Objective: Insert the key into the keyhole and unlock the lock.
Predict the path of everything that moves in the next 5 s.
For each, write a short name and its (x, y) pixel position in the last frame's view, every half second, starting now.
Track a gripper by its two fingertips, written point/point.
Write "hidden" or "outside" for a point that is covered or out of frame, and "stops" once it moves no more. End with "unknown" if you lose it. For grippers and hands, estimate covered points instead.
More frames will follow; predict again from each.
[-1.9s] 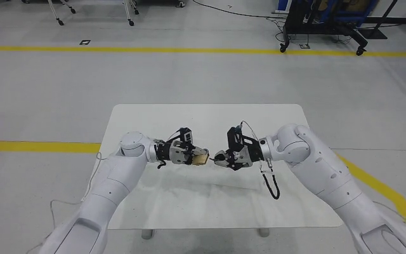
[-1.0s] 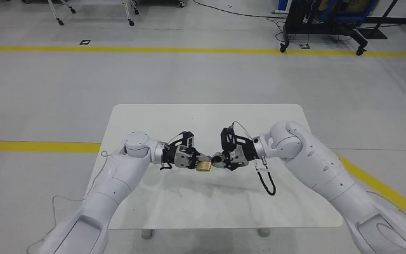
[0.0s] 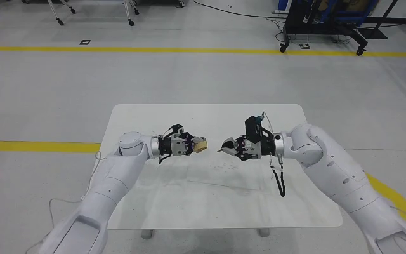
brass padlock: (200, 145) (202, 151) (202, 154) (203, 156) (203, 158) (204, 155) (204, 150) (204, 145) (204, 142) (203, 141) (202, 139)
small silver key: (221, 150) (218, 149) (214, 154) (210, 159) (209, 162) (209, 159) (210, 153) (210, 149) (209, 148) (206, 150) (205, 147)
robot's left gripper: (207, 141)/(207, 141) (208, 148)/(208, 148) (208, 156)/(208, 156) (210, 156)/(210, 156) (210, 157)/(210, 157) (210, 156)/(210, 156) (208, 149)/(208, 148) (206, 142)/(207, 142) (207, 138)/(207, 138) (208, 138)/(208, 138) (206, 134)/(206, 134)
robot's right gripper: (221, 150)/(221, 150) (217, 149)/(217, 149) (211, 156)/(211, 156) (207, 162)/(207, 161) (208, 162)/(208, 161) (207, 161)/(207, 160) (213, 179)/(207, 141) (212, 173)/(212, 140) (211, 165)/(211, 165) (212, 156)/(212, 155) (206, 159)/(206, 159)

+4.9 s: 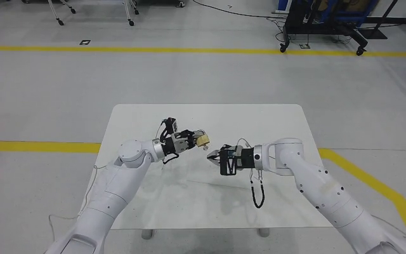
brass padlock: (202, 138) (202, 140) (199, 137) (197, 134) (195, 132) (197, 131) (198, 130) (201, 130) (201, 130) (209, 143) (213, 154)
small silver key: (205, 147) (206, 149) (204, 145) (201, 140) (201, 137) (203, 136) (205, 135) (209, 134) (209, 135) (215, 150) (217, 161)
robot's left gripper: (206, 133)/(206, 133) (207, 135)/(207, 135) (201, 128)/(201, 127) (200, 126)/(200, 126) (198, 128)/(198, 128) (197, 130)/(197, 129) (198, 130)/(198, 130) (200, 125)/(200, 125) (199, 125)/(199, 125) (204, 134)/(204, 133) (212, 152)/(213, 152)
robot's right gripper: (207, 159)/(207, 159) (204, 154)/(204, 154) (207, 178)/(204, 145) (210, 181)/(207, 139) (203, 161)/(211, 124) (201, 143)/(203, 136) (202, 140)/(202, 139) (208, 135)/(208, 134) (209, 139)/(211, 133) (233, 145)/(250, 115) (253, 145)/(276, 113)

